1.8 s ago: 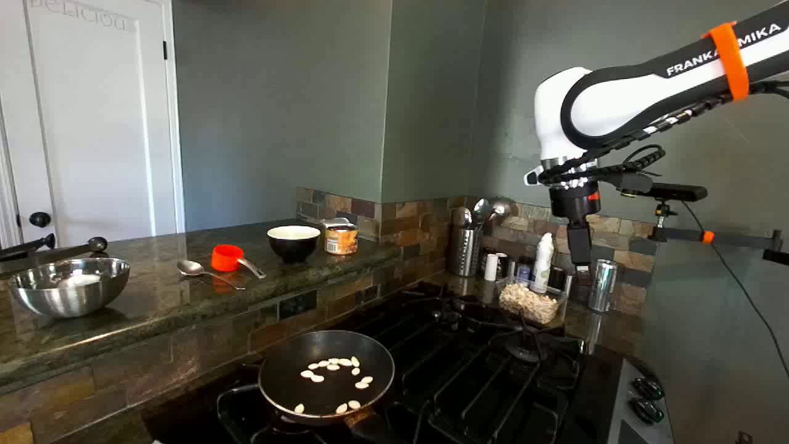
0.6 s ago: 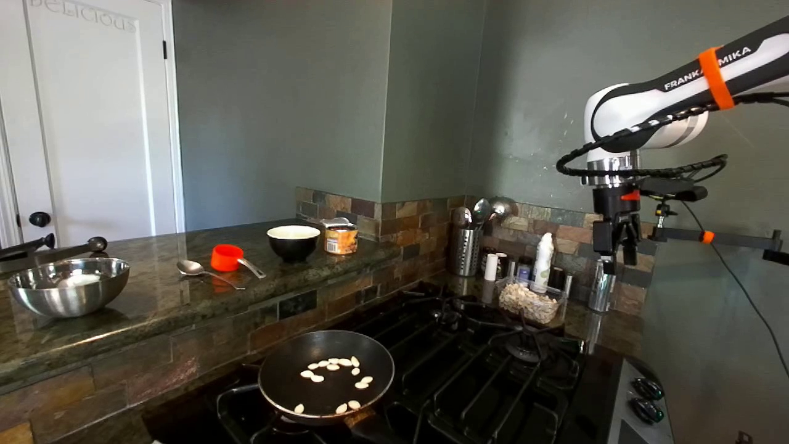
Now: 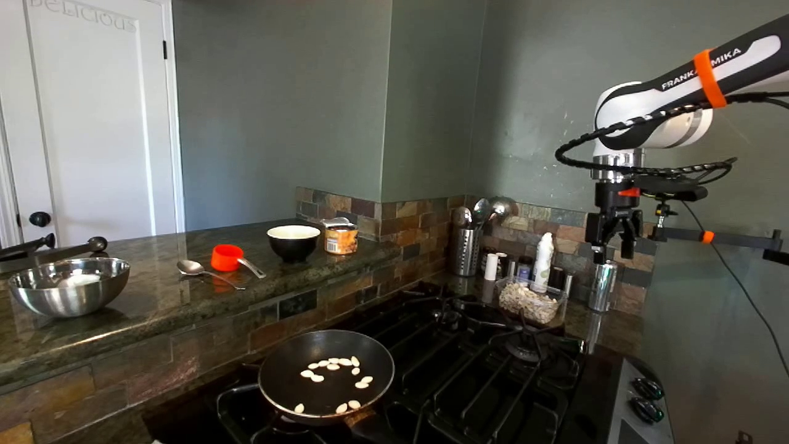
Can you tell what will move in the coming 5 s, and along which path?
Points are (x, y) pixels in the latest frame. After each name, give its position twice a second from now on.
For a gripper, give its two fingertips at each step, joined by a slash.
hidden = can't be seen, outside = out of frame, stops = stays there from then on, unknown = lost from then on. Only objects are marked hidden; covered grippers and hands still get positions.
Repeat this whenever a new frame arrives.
gripper: (627, 259)/(603, 265) (597, 247)/(569, 248) (593, 256)/(565, 258) (589, 269)/(559, 270) (568, 277)/(539, 278) (557, 283)/(528, 283) (542, 285)/(514, 284) (532, 290)/(507, 289) (526, 292)/(506, 292) (518, 293)/(511, 293) (515, 292)/(513, 292)

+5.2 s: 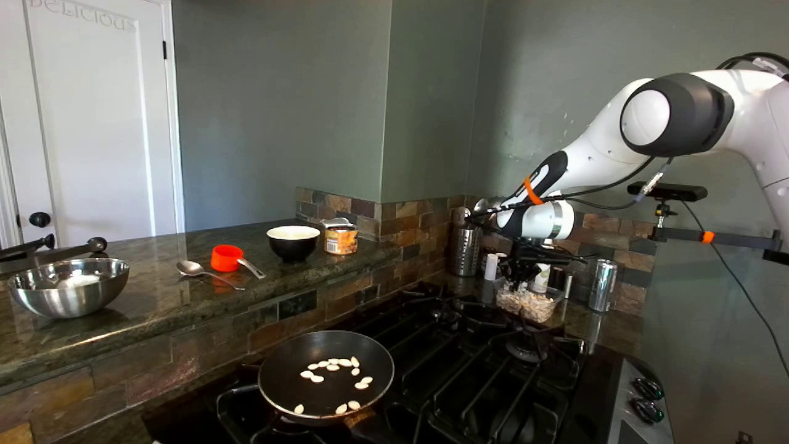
pinch of white pumpkin seeds: (517, 290) (518, 283) (517, 273) (507, 255) (477, 241) (449, 228) (451, 230) (447, 230) (404, 217) (357, 210) (351, 206)
gripper: (515, 292)/(514, 292) (518, 285)/(517, 285) (521, 278)/(521, 278) (511, 256)/(510, 256) (482, 237)/(481, 238) (448, 231)/(447, 231) (454, 234)/(453, 234) (448, 233)/(447, 233) (401, 213)/(400, 213) (346, 210)/(346, 210) (350, 208)/(350, 208)

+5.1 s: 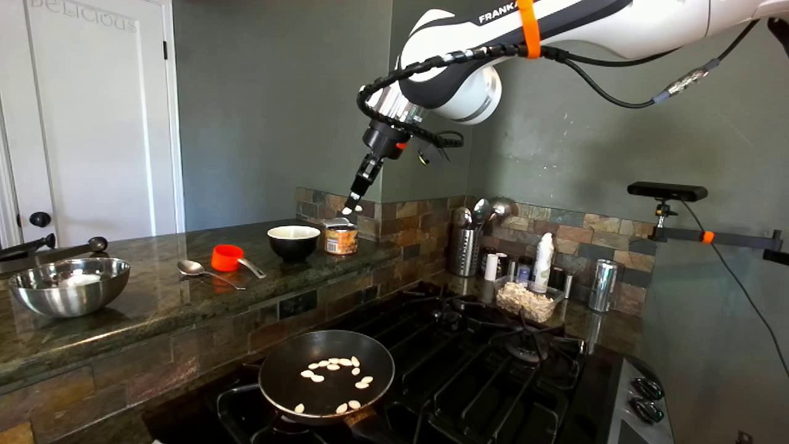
pinch of white pumpkin seeds: (351, 206) (333, 214) (309, 222) (284, 229) (261, 236) (251, 242) (243, 243) (236, 246) (228, 248) stops
gripper: (350, 208)/(350, 208) (335, 214)/(334, 215) (305, 223)/(304, 224) (277, 227)/(276, 227) (263, 237)/(263, 238) (252, 241)/(252, 242) (245, 242)/(245, 243) (238, 244)/(238, 245) (230, 245)/(230, 247) stops

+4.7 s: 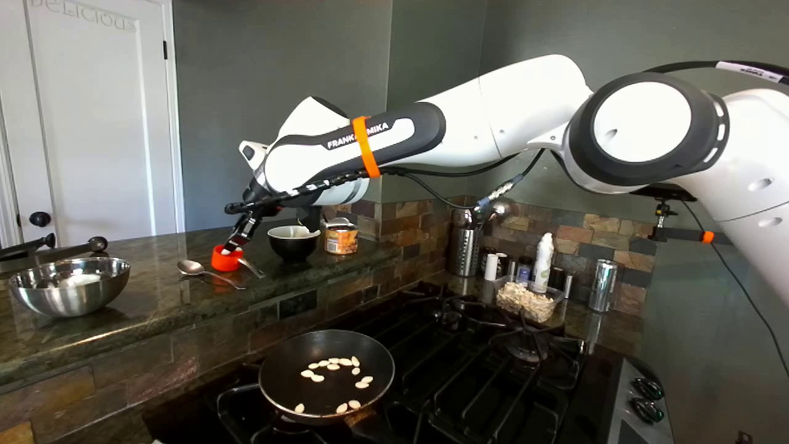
gripper: (230, 249)/(229, 250) (227, 248)/(226, 249) (226, 250)/(225, 252) (228, 238)/(221, 255) (231, 230)/(219, 255) (246, 236)/(230, 257) (260, 248)/(238, 265) (262, 252)/(236, 268) (256, 263)/(237, 274) stops

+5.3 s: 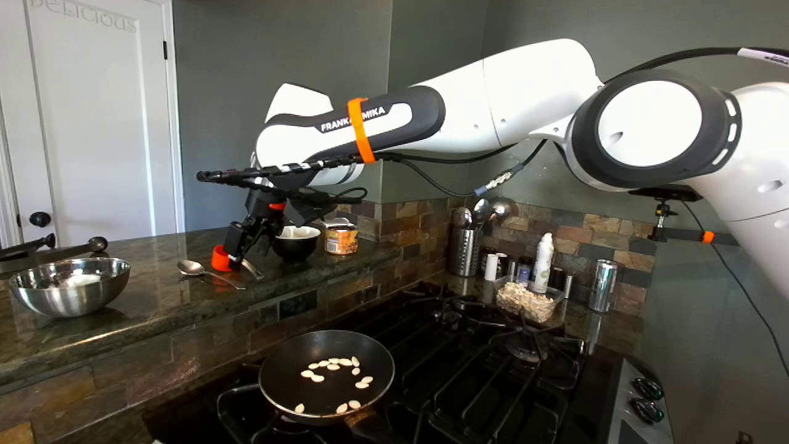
red measuring cup with metal handle: (232, 259) (229, 260) (227, 257) (228, 249) (238, 245) (255, 245) (273, 245) (284, 259) (293, 277) (303, 295) (350, 294)
gripper: (261, 256)/(236, 270) (248, 262)/(234, 271) (242, 267)/(237, 270) (243, 259)/(238, 262) (244, 247)/(239, 250) (260, 245)/(256, 248) (294, 249)/(290, 252) (296, 248)/(291, 251) (305, 267)/(300, 271) (324, 291)/(317, 295) (369, 305)/(362, 311)

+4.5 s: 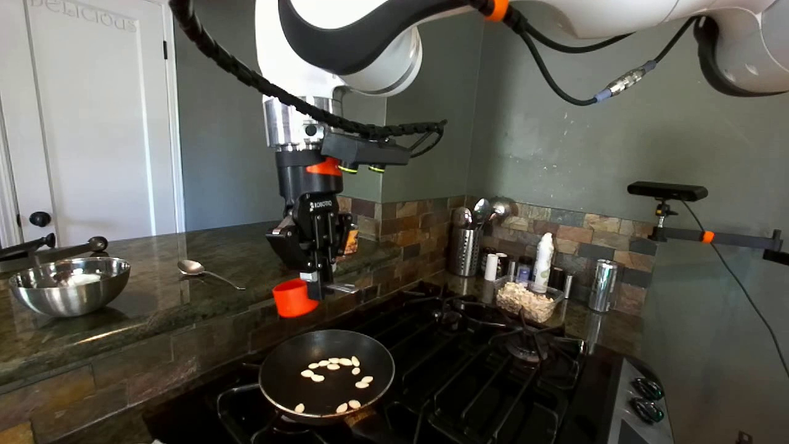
red measuring cup with metal handle: (303, 296) (353, 294) (396, 293) (393, 292) (399, 288) (403, 279) (396, 266) (389, 253) (387, 248) (383, 241) hidden
gripper: (326, 293)/(319, 297) (373, 305)/(365, 310) (416, 281)/(410, 289) (409, 283)/(403, 290) (414, 277)/(409, 285) (420, 270)/(416, 279) (404, 247)/(401, 256) (398, 234)/(396, 244) (397, 234)/(396, 243) (390, 225)/(390, 235) (399, 208)/(400, 218)

